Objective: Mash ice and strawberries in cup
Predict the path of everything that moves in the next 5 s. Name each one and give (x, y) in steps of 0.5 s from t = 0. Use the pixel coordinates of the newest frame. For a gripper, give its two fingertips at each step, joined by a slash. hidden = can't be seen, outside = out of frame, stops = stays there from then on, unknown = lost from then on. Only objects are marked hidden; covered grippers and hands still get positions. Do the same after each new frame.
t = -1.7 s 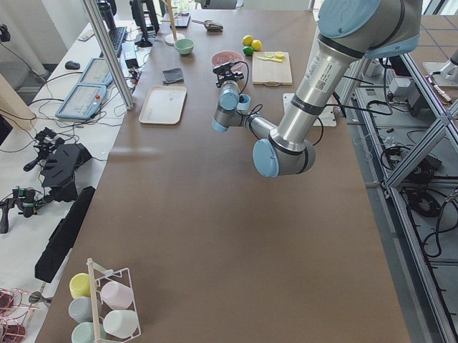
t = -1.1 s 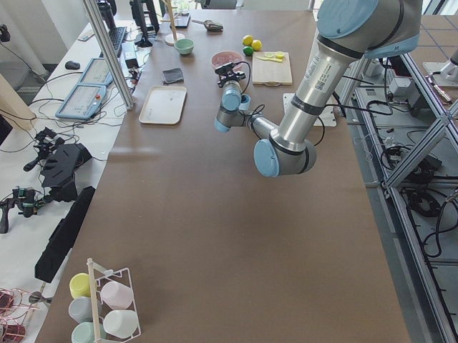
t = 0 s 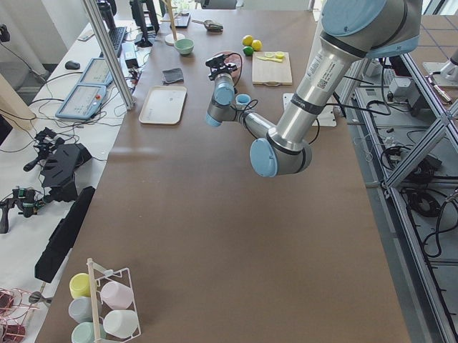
robot's left gripper: (219, 66)/(224, 64) (222, 70)/(228, 67) (225, 72)/(230, 70) (226, 73)/(231, 71) (228, 75)/(233, 73) (229, 76)/(234, 74) (227, 77)/(232, 75) (226, 77)/(231, 75) (213, 70)/(218, 67) (182, 77)/(186, 73) (154, 125)/(158, 119)

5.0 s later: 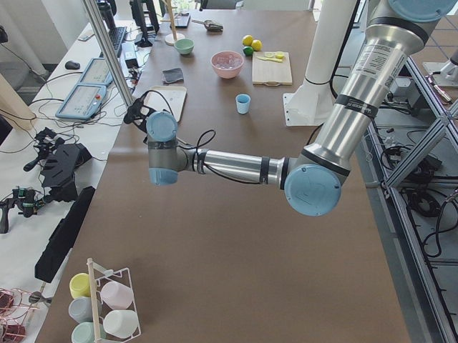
steel muddler with black tip: hidden hidden (156, 217) (169, 231) (183, 245) (192, 251) (198, 255) (203, 258) stops
robot's left gripper: (154, 129)/(158, 123) (154, 186)/(157, 179) (154, 222)/(157, 214) (152, 241)/(155, 233) (162, 245)/(165, 238) (171, 252)/(174, 245) (179, 253)/(182, 247) (183, 256)/(186, 250) (185, 259)/(188, 252) (183, 262)/(188, 247) (172, 260)/(179, 238)
robot's right gripper: (198, 9)/outside (196, 15)/(194, 3) (195, 17)/(193, 6) stops

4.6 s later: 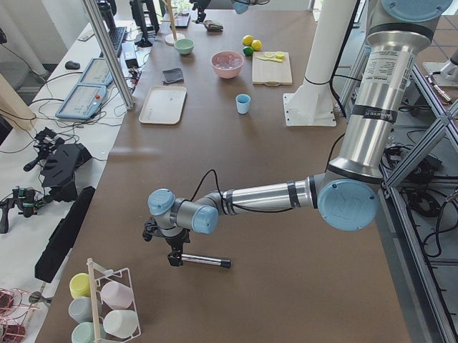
robot's left gripper: (181, 263)/(188, 244) (168, 256)/(175, 235) (143, 225)/(152, 204) (129, 196)/(139, 175) (112, 189)/(121, 166) (113, 208)/(118, 183) (129, 222)/(133, 198) (141, 230)/(146, 207) (136, 235)/(141, 211) (133, 237)/(138, 213) (133, 234)/(138, 210)
robot's right gripper: (194, 22)/(191, 9) (194, 17)/(192, 6) (196, 8)/outside (199, 7)/outside (201, 10)/(201, 3) (201, 12)/(201, 6) (200, 5)/(201, 0) stops

